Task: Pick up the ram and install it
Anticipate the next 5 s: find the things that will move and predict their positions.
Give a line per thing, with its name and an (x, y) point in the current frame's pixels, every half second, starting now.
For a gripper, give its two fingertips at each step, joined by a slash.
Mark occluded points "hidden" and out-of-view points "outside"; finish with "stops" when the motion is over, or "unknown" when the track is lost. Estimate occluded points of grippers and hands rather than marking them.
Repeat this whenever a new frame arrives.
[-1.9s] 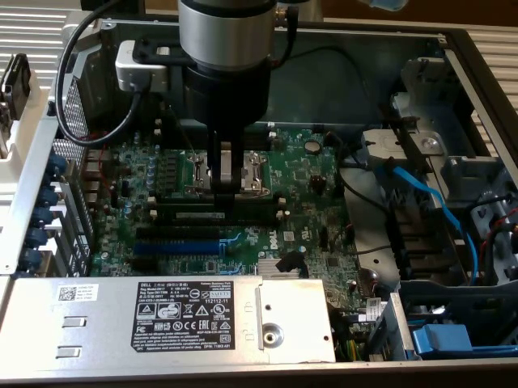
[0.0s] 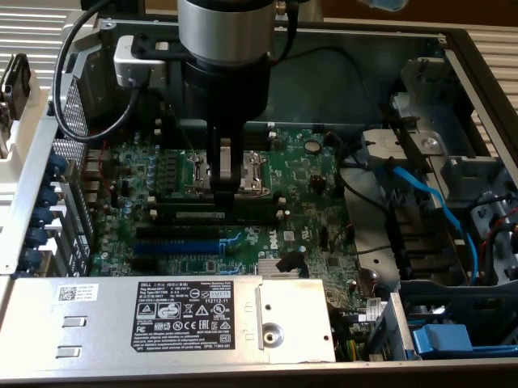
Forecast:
gripper: (223, 200)/(223, 200) (222, 200)/(222, 200) (219, 200)/(219, 200) (216, 200)/(216, 200) (212, 200)/(212, 200) stops

